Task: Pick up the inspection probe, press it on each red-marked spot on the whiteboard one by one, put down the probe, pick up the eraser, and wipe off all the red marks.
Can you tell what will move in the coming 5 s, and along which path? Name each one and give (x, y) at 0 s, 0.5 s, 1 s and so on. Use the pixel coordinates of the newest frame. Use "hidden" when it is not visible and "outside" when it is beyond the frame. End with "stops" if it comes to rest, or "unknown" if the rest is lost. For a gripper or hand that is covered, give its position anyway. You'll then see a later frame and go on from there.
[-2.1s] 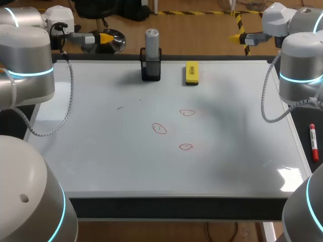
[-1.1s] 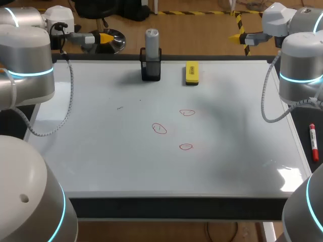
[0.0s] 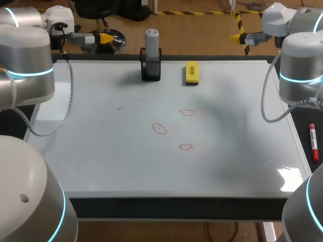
robot's left gripper: (95, 31) (96, 31) (110, 30) (129, 28) (142, 32) (151, 39) (155, 43) (156, 44) (158, 44) stops

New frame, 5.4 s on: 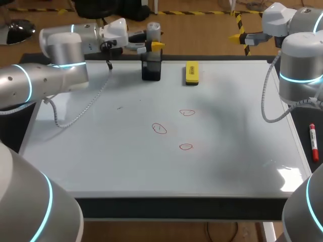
grey inspection probe: (153, 47) (152, 36) (150, 24) (146, 22) (137, 39) (129, 53) (122, 62) (120, 66) stops
robot's left gripper: (160, 38) (159, 27) (157, 15) (152, 14) (144, 28) (134, 44) (127, 51) (125, 54) stops
robot's right gripper: (245, 27) (245, 27) (245, 27) (245, 27) (245, 27) (245, 27) (245, 27) (245, 27) (245, 27) (236, 24) (217, 26)

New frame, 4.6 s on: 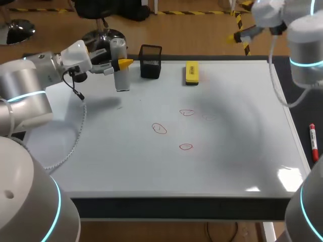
yellow whiteboard eraser: (192, 73) (192, 73) (192, 73) (192, 73) (192, 73) (192, 73) (192, 73) (192, 73) (192, 73) (192, 73) (198, 63)
robot's right gripper: (233, 24) (214, 27) (204, 42) (195, 48) (192, 52) (194, 60) (196, 63) (193, 68) (192, 70) (192, 71) (193, 68)

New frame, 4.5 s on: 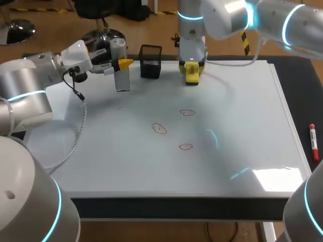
grey inspection probe: (120, 65) (120, 65) (120, 65) (120, 65) (120, 65) (120, 65) (120, 65) (121, 65) (128, 66) (134, 66) (150, 76)
yellow whiteboard eraser: (192, 73) (198, 63) (204, 54) (216, 47) (236, 47) (248, 49) (252, 50) (255, 51) stops
robot's left gripper: (126, 53) (126, 53) (126, 53) (126, 53) (126, 53) (126, 53) (126, 53) (126, 53) (126, 53) (140, 55) (158, 66)
robot's right gripper: (192, 71) (193, 68) (200, 52) (220, 44) (240, 44) (257, 48) (260, 49) stops

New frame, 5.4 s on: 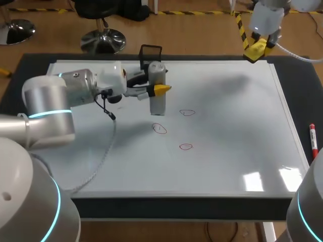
grey inspection probe: (157, 89) (160, 99) (160, 102) (160, 105) (159, 105) (156, 102) (151, 95) (134, 76) (126, 70) (118, 65) (115, 63)
robot's left gripper: (165, 78) (167, 89) (168, 94) (167, 97) (166, 98) (166, 97) (158, 86) (140, 66) (124, 55) (118, 52) (118, 52)

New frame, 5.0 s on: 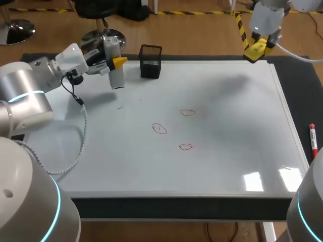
yellow whiteboard eraser: (255, 51) (245, 53) (221, 62) (193, 75) (171, 88) (158, 104) (154, 118) (149, 126) (146, 132) (148, 133) (160, 133)
robot's right gripper: (261, 49) (250, 52) (223, 59) (194, 72) (172, 85) (159, 102) (156, 113) (150, 120) (146, 126) (148, 128) (160, 128)

